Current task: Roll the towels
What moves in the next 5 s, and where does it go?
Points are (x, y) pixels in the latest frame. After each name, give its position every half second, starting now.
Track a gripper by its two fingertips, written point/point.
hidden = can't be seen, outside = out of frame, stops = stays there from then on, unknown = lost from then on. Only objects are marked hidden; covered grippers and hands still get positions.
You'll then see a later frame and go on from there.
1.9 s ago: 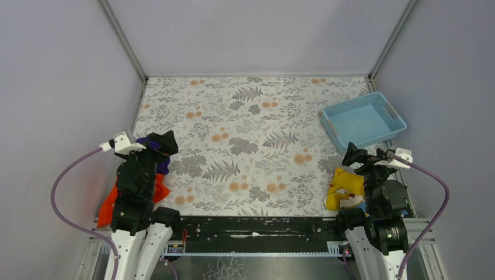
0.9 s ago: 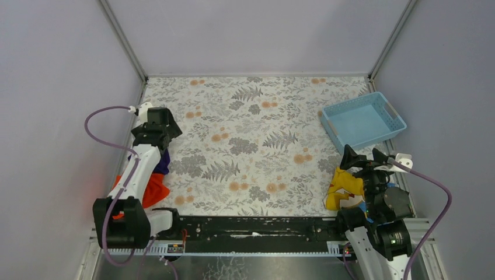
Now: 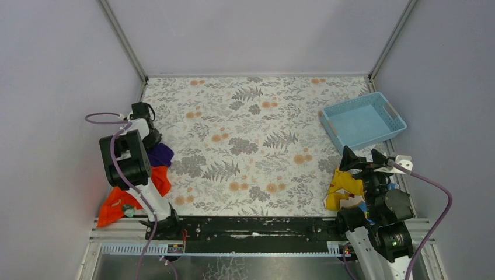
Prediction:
purple towel: (156, 153) (193, 116) (234, 127) (274, 151) (268, 154) (268, 154) (268, 154) (268, 154) (265, 156) stops
robot's left gripper: (152, 146)/(155, 143) (184, 101)/(185, 101) (240, 99)/(241, 98) (245, 124)/(252, 123) (228, 150)/(240, 148) (237, 169)/(248, 170) (243, 168)/(253, 171) (244, 165)/(247, 166) (240, 155)/(241, 155) (236, 156)/(237, 156) (231, 156)/(232, 156)
robot's right gripper: (346, 145)/(371, 148) (344, 145)/(369, 147) (329, 143)/(352, 142) (308, 145)/(328, 141) (292, 152)/(308, 150) (280, 162)/(293, 159) (280, 161)/(293, 158) (280, 161)/(293, 158) (268, 170)/(280, 164) (255, 178)/(266, 171) (259, 171)/(259, 171)

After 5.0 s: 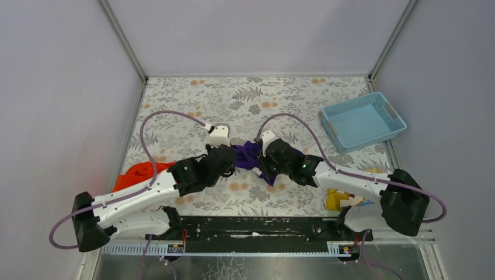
purple towel: (264, 159) (244, 117) (233, 113) (221, 109) (200, 87) (225, 131) (244, 155) (251, 160) (251, 160) (251, 160) (257, 166)
robot's left gripper: (229, 155)/(230, 155) (200, 106)/(201, 105) (197, 92)/(198, 92) (183, 59)/(184, 59) (168, 63)/(170, 63) (251, 169)/(252, 169) (294, 189)/(300, 193) (249, 147)/(266, 148) (211, 147)/(227, 143) (219, 159)/(234, 154) (239, 174)/(256, 170)
robot's right gripper: (260, 168)/(260, 168) (288, 78)/(288, 78) (301, 69)/(301, 69) (256, 41)/(256, 41) (257, 41)/(257, 41) (292, 123)/(292, 123) (311, 125)/(331, 119) (301, 122)/(324, 118) (282, 155)/(302, 153) (288, 159)/(307, 157) (294, 146)/(314, 144)

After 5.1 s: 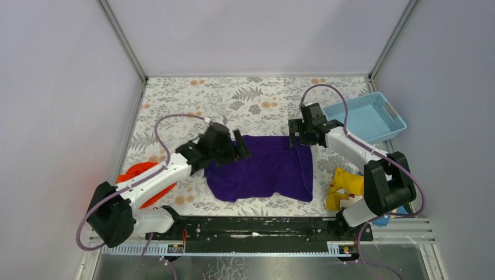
robot's left gripper: (232, 158)/(249, 153) (196, 147)/(208, 143) (199, 150)/(206, 148) (197, 149)/(203, 148) (194, 145)/(202, 144) (197, 149)/(202, 148) (201, 149)/(202, 149) (195, 147)/(196, 147) stops
robot's right gripper: (293, 143)/(313, 141) (292, 143)/(311, 141) (292, 145)/(311, 143) (292, 145)/(311, 143) (291, 145)/(311, 142) (291, 146)/(310, 143) (293, 148)/(310, 146) (293, 137)/(302, 136) (297, 137)/(304, 138) (294, 137)/(301, 138) (298, 139)/(304, 140)

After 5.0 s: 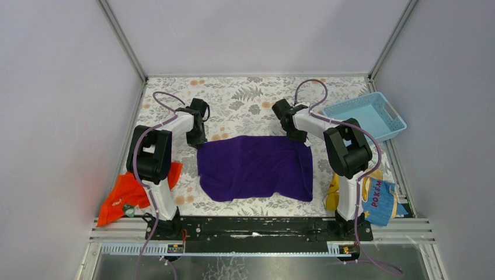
purple towel: (256, 167) (256, 167) (256, 167) (256, 167) (256, 167) (256, 167) (256, 167) (256, 166) (253, 144) (245, 124) (244, 148)
robot's left gripper: (195, 147)/(196, 147) (195, 148)/(196, 147) (195, 147)/(196, 147) (195, 148)/(196, 147) (195, 148)/(196, 147) (195, 148)/(196, 147) (195, 148)/(196, 147) (195, 147)/(196, 147) (176, 125)/(176, 125) (151, 113)/(152, 113) (162, 127)/(163, 127)
robot's right gripper: (298, 139)/(304, 140) (296, 138)/(305, 141) (299, 136)/(309, 140) (298, 123)/(310, 127) (297, 134)/(306, 138) (296, 136)/(304, 141) (301, 141)/(301, 141) (312, 135)/(312, 135) (329, 111)/(329, 111) (342, 111)/(342, 111) (327, 125)/(327, 125)

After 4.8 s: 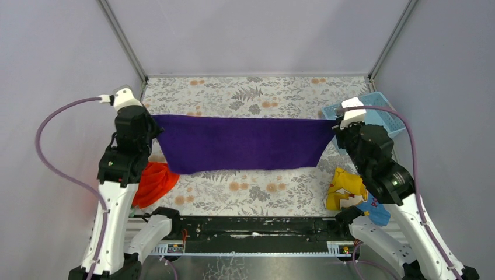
purple towel: (242, 143) (247, 158) (256, 147) (256, 146) (256, 149) (257, 154) (256, 151) (255, 147) (254, 146) (254, 147) (256, 154)
robot's left gripper: (149, 120)/(151, 120) (180, 131)/(181, 131) (188, 121)/(189, 121) (187, 120)/(188, 120) (185, 126)/(186, 126) (184, 139)/(185, 138) (183, 137)/(183, 136) (181, 120)/(182, 120) (181, 118)/(182, 118) (179, 126)/(180, 126) (180, 144)/(181, 144)
robot's right gripper: (339, 121)/(339, 121) (319, 132)/(319, 132) (319, 116)/(319, 116) (319, 114)/(319, 114) (321, 119)/(321, 119) (326, 127)/(326, 127) (325, 130)/(325, 130) (319, 117)/(319, 117) (318, 113)/(318, 113) (322, 114)/(322, 114) (327, 131)/(327, 131)

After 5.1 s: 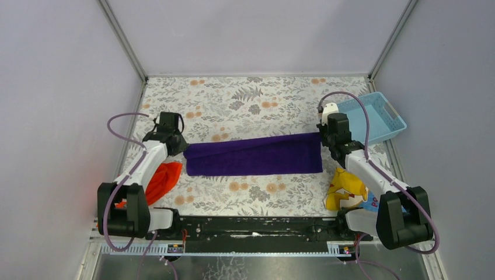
robot's left gripper: (181, 149)/(182, 149) (183, 161)/(184, 161) (183, 160)/(183, 160) (181, 153)/(182, 152) (179, 140)/(180, 140) (178, 128)/(179, 128) (178, 151)/(179, 151) (181, 159)/(181, 159) (178, 166)/(182, 162) (176, 157)/(187, 147) (192, 159)/(204, 150)
robot's right gripper: (328, 134)/(328, 134) (328, 150)/(328, 150) (329, 151)/(329, 151) (326, 157)/(326, 157) (327, 153)/(327, 153) (328, 140)/(328, 140) (328, 145)/(328, 145) (328, 155)/(328, 155) (326, 162)/(329, 161) (321, 148)/(330, 145) (312, 150)/(321, 150)

